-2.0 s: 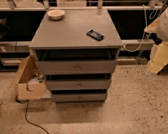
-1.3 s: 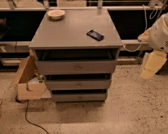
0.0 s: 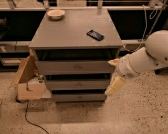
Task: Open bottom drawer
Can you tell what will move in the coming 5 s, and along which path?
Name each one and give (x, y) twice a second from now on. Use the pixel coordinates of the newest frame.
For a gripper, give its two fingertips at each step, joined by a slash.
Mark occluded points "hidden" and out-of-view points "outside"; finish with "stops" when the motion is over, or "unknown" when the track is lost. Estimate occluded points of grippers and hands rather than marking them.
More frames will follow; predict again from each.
robot gripper: (108, 62)/(106, 94) (107, 66)/(106, 98) (107, 71)/(105, 102) (102, 81)/(102, 109) (98, 87)/(99, 113) (95, 92)/(95, 115) (97, 94)/(96, 115) (99, 94)/(99, 113) (100, 93)/(100, 112) (99, 93)/(99, 111) (99, 92)/(98, 110)

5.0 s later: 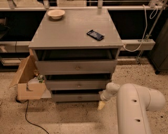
robot gripper: (99, 92)/(98, 110) (97, 94)/(97, 111) (96, 93)/(96, 110) (95, 92)/(95, 109) (93, 91)/(94, 108) (93, 92)/(94, 106) (93, 94)/(93, 103) (93, 95)/(93, 102) (93, 96)/(93, 102) (93, 97)/(93, 102) (93, 97)/(94, 105)

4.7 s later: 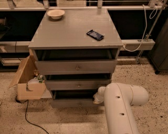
grey bottom drawer: (79, 99) (79, 100) (79, 100) (79, 100) (79, 101) (79, 103) (80, 105) (80, 106) stops
robot gripper: (93, 97)/(93, 102) (93, 97)/(94, 107) (91, 98)/(93, 111) (88, 98)/(92, 114) (87, 101)/(91, 115) (87, 105)/(90, 115) (87, 109)/(89, 115) (88, 111)/(89, 117) (88, 113)/(89, 119) (88, 113)/(89, 119) (90, 111)/(91, 121)

